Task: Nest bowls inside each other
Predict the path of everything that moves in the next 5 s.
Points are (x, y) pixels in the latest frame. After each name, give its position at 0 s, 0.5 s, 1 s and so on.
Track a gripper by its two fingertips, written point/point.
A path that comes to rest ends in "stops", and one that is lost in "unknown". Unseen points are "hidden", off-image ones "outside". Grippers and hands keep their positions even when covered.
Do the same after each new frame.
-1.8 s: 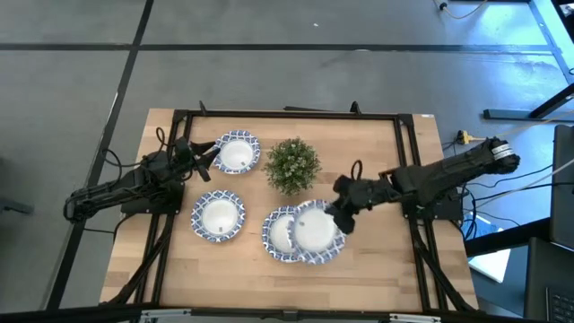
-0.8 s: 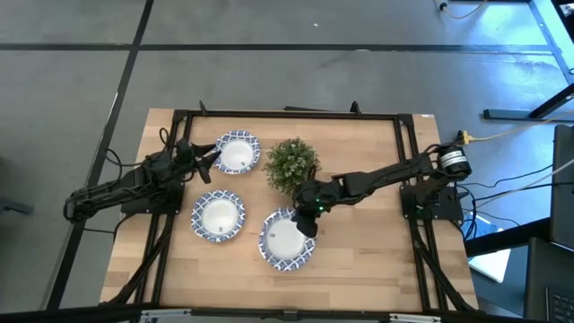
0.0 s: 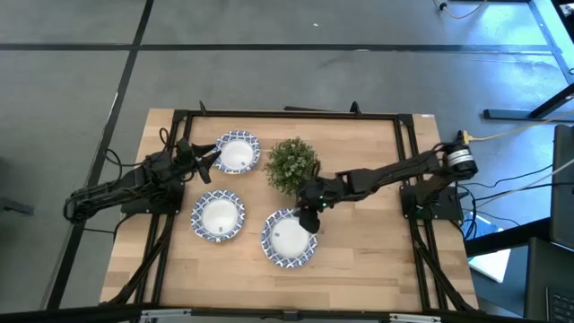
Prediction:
robot's left gripper: (216, 146)/(221, 151) (216, 145)/(221, 151) (215, 144)/(221, 152) (214, 143)/(220, 150) (218, 150)/(223, 158) (222, 151)/(227, 160) (233, 155)/(237, 164) (237, 165)/(240, 175) (235, 167)/(238, 177) stops
robot's right gripper: (293, 216)/(295, 208) (320, 177)/(324, 169) (353, 160)/(358, 152) (383, 148)/(389, 140) stops

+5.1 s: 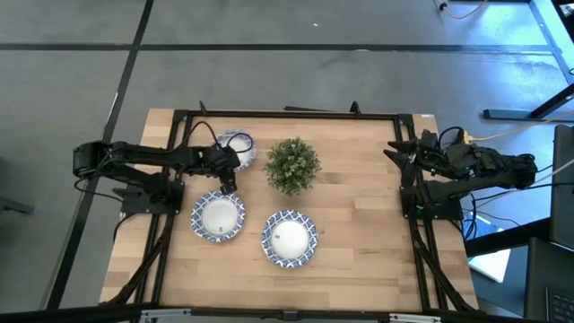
blue and white patterned bowl: (234, 151) (233, 151) (234, 152) (242, 170) (255, 189) (270, 208) (285, 226) (291, 235) stops
robot's left gripper: (233, 168)/(235, 173) (234, 169)/(234, 171) (237, 168)/(237, 168) (239, 178)/(239, 178) (236, 208)/(236, 208) (261, 236)/(261, 236) (276, 238)/(276, 238) (279, 252)/(279, 252) (279, 254)/(278, 257) (275, 249)/(273, 258) (257, 225)/(256, 235)

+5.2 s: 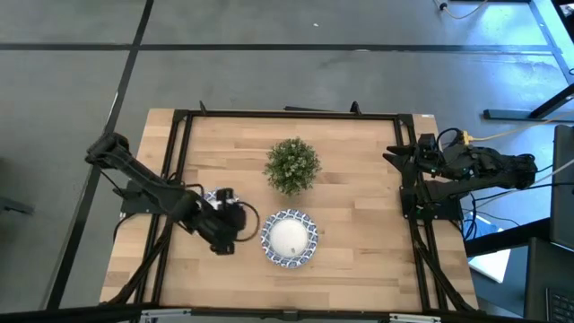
blue and white patterned bowl: (218, 215) (218, 215) (218, 215) (218, 215) (218, 215) (218, 215) (218, 215) (217, 214) (218, 215) (229, 214) (253, 217)
robot's left gripper: (244, 217)/(244, 227) (228, 232)/(229, 241) (227, 236)/(228, 245) (222, 233)/(224, 246) (224, 232)/(226, 244) (220, 231)/(223, 244) (219, 232)/(222, 244) (219, 236)/(220, 241) (217, 238)/(217, 238) (224, 232)/(224, 232) (243, 235)/(243, 235)

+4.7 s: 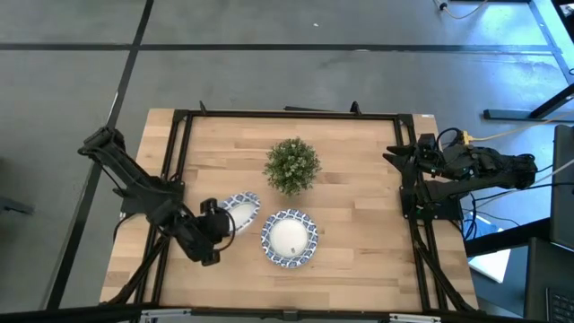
blue and white patterned bowl: (236, 214) (264, 218) (289, 225) (292, 239) stops
robot's left gripper: (231, 234)/(231, 234) (255, 238)/(255, 238) (281, 243)/(281, 243) (284, 255)/(284, 256) (284, 253)/(283, 261) (277, 217)/(279, 226) (245, 179)/(249, 188) (246, 163)/(248, 171) (241, 153)/(242, 160) (239, 143)/(240, 150) (238, 143)/(239, 150)
robot's right gripper: (383, 155)/(387, 149) (383, 155)/(387, 149) (383, 160)/(386, 153) (384, 164)/(387, 157) (383, 165)/(387, 158) (383, 164)/(386, 156) (396, 157)/(397, 148) (397, 161)/(397, 151) (391, 162)/(391, 153) (379, 166)/(380, 158) (369, 167)/(371, 158)

